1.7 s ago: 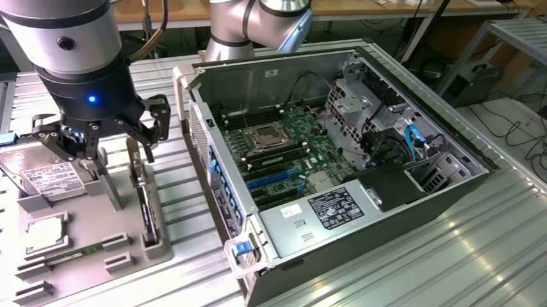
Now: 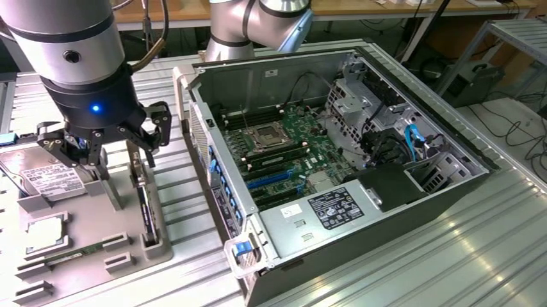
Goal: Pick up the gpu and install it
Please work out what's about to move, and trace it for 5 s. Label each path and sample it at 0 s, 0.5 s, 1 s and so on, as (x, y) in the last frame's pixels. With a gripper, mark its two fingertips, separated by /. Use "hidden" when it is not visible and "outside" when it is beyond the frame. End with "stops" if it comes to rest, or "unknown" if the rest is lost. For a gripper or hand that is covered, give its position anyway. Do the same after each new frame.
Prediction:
gripper: (150, 164)/(108, 175) (150, 166)/(109, 176) (151, 167)/(109, 178) (151, 169)/(110, 180) (151, 170)/(110, 181) (152, 172)/(111, 183) (152, 173)/(112, 184) (152, 175)/(112, 186) (153, 178)/(113, 189) (153, 181)/(114, 192) (155, 186)/(116, 197)

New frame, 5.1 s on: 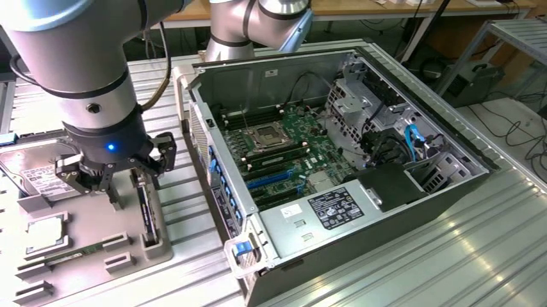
gripper: (155, 187)/(117, 198) (156, 190)/(118, 201) (157, 193)/(119, 205) (160, 197)/(122, 209) (160, 198)/(123, 210) (161, 200)/(123, 211) (162, 202)/(126, 213) (162, 202)/(126, 212) (162, 203)/(127, 212) (159, 205)/(132, 212) (158, 206)/(133, 212)

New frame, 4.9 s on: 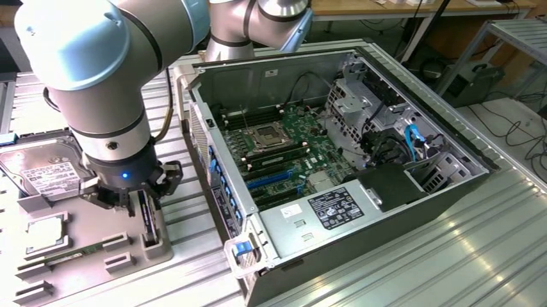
graphics card: (145, 203) (145, 204) (144, 204) (144, 204) (144, 203) (144, 202) (141, 197) (138, 192) (136, 187) (133, 181) (132, 178)
gripper: (158, 206)/(133, 212) (154, 208)/(138, 211) (152, 208)/(140, 211) (152, 208)/(140, 211) (151, 208)/(140, 211) (151, 206)/(139, 209) (150, 204)/(138, 207) (147, 196)/(135, 199) (146, 190)/(133, 193) (143, 183)/(130, 186) (142, 180)/(128, 183)

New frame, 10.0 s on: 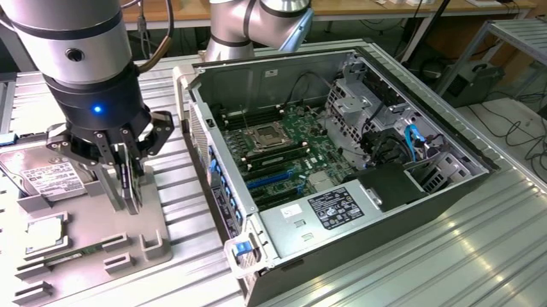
graphics card: (129, 170) (128, 167) (127, 165) (126, 162) (124, 159) (123, 157) (122, 154) (121, 151) (120, 147) (118, 144) (117, 140)
gripper: (139, 172)/(125, 175) (138, 170)/(124, 173) (137, 167)/(123, 170) (136, 165)/(122, 167) (135, 161)/(120, 164) (134, 159)/(119, 161) (133, 156)/(118, 159) (132, 152)/(117, 155) (131, 149)/(115, 152) (130, 147)/(114, 150) (129, 144)/(113, 147)

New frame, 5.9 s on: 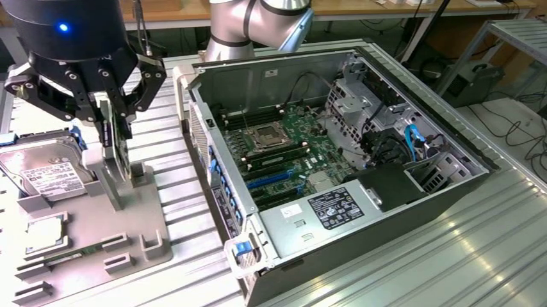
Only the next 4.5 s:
graphics card: (114, 133) (112, 128) (109, 123) (107, 118) (105, 113) (103, 109) (103, 107) (103, 107) (105, 106) (108, 106)
gripper: (126, 136)/(110, 139) (125, 131)/(108, 133) (123, 125)/(105, 128) (121, 120)/(103, 123) (119, 115)/(101, 118) (117, 111)/(99, 113) (117, 110)/(99, 112) (117, 110)/(99, 112) (119, 109)/(100, 112) (122, 109)/(103, 111)

